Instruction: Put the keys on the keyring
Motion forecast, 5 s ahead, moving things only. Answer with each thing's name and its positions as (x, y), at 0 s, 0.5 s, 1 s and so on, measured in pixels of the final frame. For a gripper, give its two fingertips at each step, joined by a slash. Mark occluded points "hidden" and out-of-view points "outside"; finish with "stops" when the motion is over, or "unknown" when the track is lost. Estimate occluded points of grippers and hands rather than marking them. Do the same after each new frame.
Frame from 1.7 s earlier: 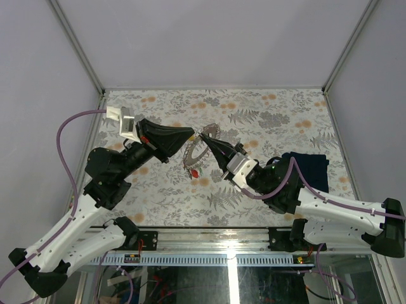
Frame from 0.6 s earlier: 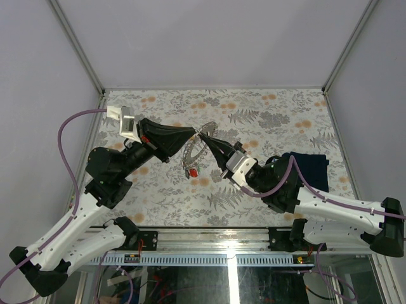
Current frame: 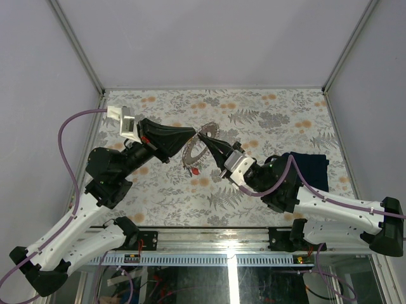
large metal keyring: (199, 147) (199, 146) (199, 145) (199, 146) (202, 153) (204, 160) (205, 168) (206, 176) (211, 179) (213, 182) (215, 185)
key with yellow tag: (193, 136) (193, 135) (192, 135) (192, 135) (183, 144) (184, 151) (190, 158) (197, 165) (201, 167) (203, 168) (205, 169)
robot's left gripper: (194, 128)/(194, 128) (193, 128)/(193, 128) (193, 127)/(193, 127) (193, 127)/(193, 127) (183, 132)/(183, 133) (183, 139)/(183, 139) (189, 146)/(189, 147) (198, 156)/(198, 156) (203, 159)/(203, 159) (206, 160)/(206, 160) (209, 161)/(209, 161)
robot's right gripper: (199, 134)/(199, 134) (199, 134)/(199, 134) (200, 133)/(200, 133) (200, 134)/(200, 134) (202, 140)/(202, 140) (199, 157)/(199, 157) (204, 158)/(204, 158) (207, 165)/(207, 165) (212, 170)/(212, 170) (215, 171)/(215, 171) (217, 177)/(217, 177)

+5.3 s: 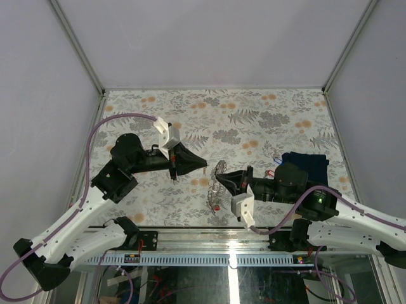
large metal keyring: (216, 185) (211, 187) (206, 189) (200, 185) (200, 176) (200, 174) (198, 174) (196, 172) (197, 173) (199, 173) (200, 171)
key with yellow tag: (204, 170) (202, 166) (199, 162) (192, 161) (190, 164) (189, 165) (190, 165) stops
robot's left gripper: (208, 162)/(208, 162) (209, 163)/(209, 163) (199, 153)/(199, 153) (191, 150)/(191, 150) (189, 156)/(189, 156) stops
robot's right gripper: (216, 177)/(216, 177) (212, 183)/(212, 183) (210, 177)/(210, 177) (205, 169)/(205, 169) (199, 168)/(199, 168) (197, 167)/(197, 167) (196, 166)/(196, 166) (196, 165)/(196, 165) (196, 162)/(196, 162) (198, 159)/(198, 159) (198, 157)/(198, 157)

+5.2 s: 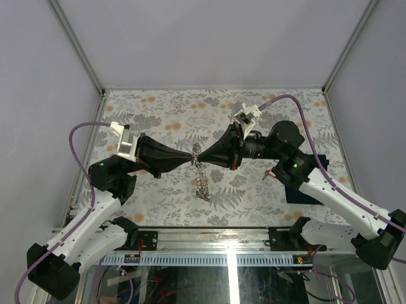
large metal keyring: (200, 170) (200, 166) (201, 163) (201, 159) (207, 170) (208, 179) (203, 178) (203, 178) (202, 173) (202, 170) (208, 171)
robot's right gripper: (198, 156)/(198, 156) (200, 154)/(200, 154) (201, 152)/(201, 152) (205, 146)/(205, 146) (207, 152)/(207, 152) (209, 165)/(209, 165) (204, 164)/(204, 164) (203, 162)/(203, 162) (203, 157)/(203, 157) (204, 155)/(204, 155) (204, 152)/(204, 152)

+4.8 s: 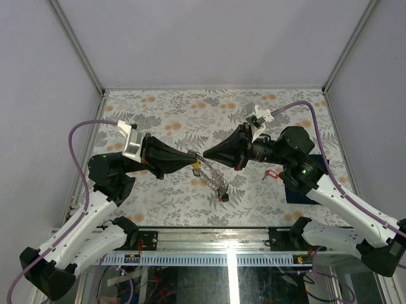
large metal keyring: (208, 172) (208, 170) (207, 168) (210, 164) (211, 162) (212, 162) (212, 163) (212, 165) (211, 167) (210, 170) (209, 172)
key with yellow tag: (196, 165) (197, 163) (197, 161) (199, 160) (202, 160) (205, 155) (208, 150) hidden hidden hidden hidden
robot's left gripper: (196, 159)/(196, 159) (198, 157)/(198, 158) (199, 156)/(199, 157) (203, 156)/(203, 156) (205, 155)/(205, 155) (204, 152)/(204, 154) (199, 148)/(200, 156) (203, 146)/(203, 155) (209, 153)/(208, 158) (210, 154)/(210, 155) (210, 152)/(210, 152)
robot's right gripper: (204, 153)/(204, 153) (205, 150)/(205, 150) (206, 148)/(206, 148) (207, 145)/(207, 145) (208, 144)/(208, 144) (208, 144)/(208, 144) (213, 145)/(213, 145) (213, 154)/(213, 154) (213, 156)/(213, 156) (213, 155)/(213, 155) (217, 155)/(218, 152)

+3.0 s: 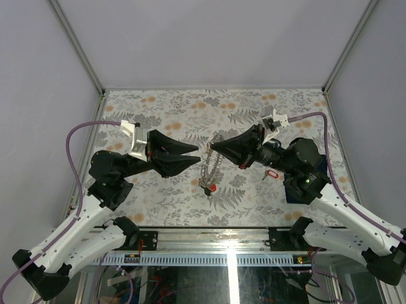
large metal keyring: (213, 163) (212, 165) (211, 167) (210, 170) (209, 172) (208, 174) (207, 177) (206, 179) (205, 181) (204, 183) (203, 186)
robot's left gripper: (199, 148)/(200, 156) (203, 146)/(203, 155) (209, 153)/(208, 158) (210, 154)/(210, 155) (210, 152)/(210, 152) (200, 153)/(201, 153) (198, 166)/(198, 166) (201, 174)/(201, 174) stops
robot's right gripper: (213, 145)/(213, 145) (213, 154)/(213, 154) (213, 156)/(213, 156) (213, 155)/(213, 155) (217, 155)/(217, 152) (219, 162)/(221, 155) (212, 173)/(212, 166) (208, 179)/(208, 171) (206, 177)/(205, 170) (203, 177)/(203, 172) (201, 176)/(201, 176)

